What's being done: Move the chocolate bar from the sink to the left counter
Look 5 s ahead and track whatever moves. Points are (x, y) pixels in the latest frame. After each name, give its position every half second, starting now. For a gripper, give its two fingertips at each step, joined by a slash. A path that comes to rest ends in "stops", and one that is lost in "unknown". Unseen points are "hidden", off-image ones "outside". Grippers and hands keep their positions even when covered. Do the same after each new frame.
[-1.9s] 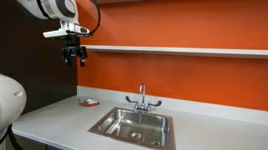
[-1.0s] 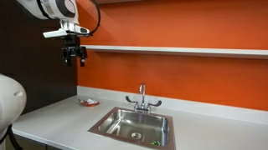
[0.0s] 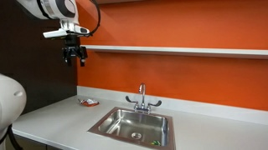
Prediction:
gripper: (83, 66)/(71, 66) (83, 66)/(71, 66) (84, 67)/(71, 67) (92, 75)/(80, 74) (99, 86)/(89, 84) (109, 100)/(99, 97) (118, 112)/(109, 108) (126, 120)/(118, 115) (133, 126)/(125, 120) (137, 132)/(129, 126) (137, 132)/(129, 126)

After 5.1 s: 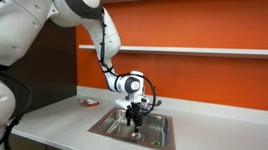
gripper: (137, 132)/(129, 126) (137, 133)/(129, 127) (137, 135)/(129, 129) (138, 137)/(130, 131) (143, 140)/(134, 134) (147, 143)/(139, 136) (149, 144)/(141, 137) (152, 145)/(144, 138) (153, 146)/(145, 139) stops

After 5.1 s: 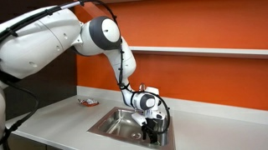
green-wrapped chocolate bar: (153, 145) (153, 145) hidden hidden hidden hidden hidden hidden (154, 136) (152, 129) (149, 123)
gripper: (152, 148)/(144, 140) (152, 148)/(145, 141) outside/(146, 142) outside/(146, 143) outside/(148, 146) (152, 148)/(149, 146) (152, 148)/(149, 145) (154, 145)/(151, 142) (156, 138)/(153, 135) (155, 132)/(152, 129) (152, 124)/(149, 122)

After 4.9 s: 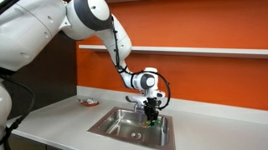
green-wrapped chocolate bar: (150, 123) (142, 118) (133, 112) (122, 108) (110, 106) (100, 106) (92, 108) (89, 113) (87, 116) stops
gripper: (153, 126)/(149, 123) (146, 119)/(142, 117) (137, 114)/(132, 113) (125, 107)/(120, 107) (114, 106)/(109, 106) (103, 105)/(98, 105) (97, 107)/(92, 108) (92, 113)/(86, 114) (90, 116)/(84, 118) (92, 116)/(83, 118) (99, 111)/(86, 113)

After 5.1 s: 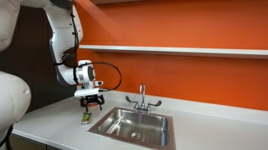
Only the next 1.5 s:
gripper: (101, 110)/(88, 112) (109, 111)/(97, 111) (118, 118)/(106, 117) (118, 119)/(106, 118)

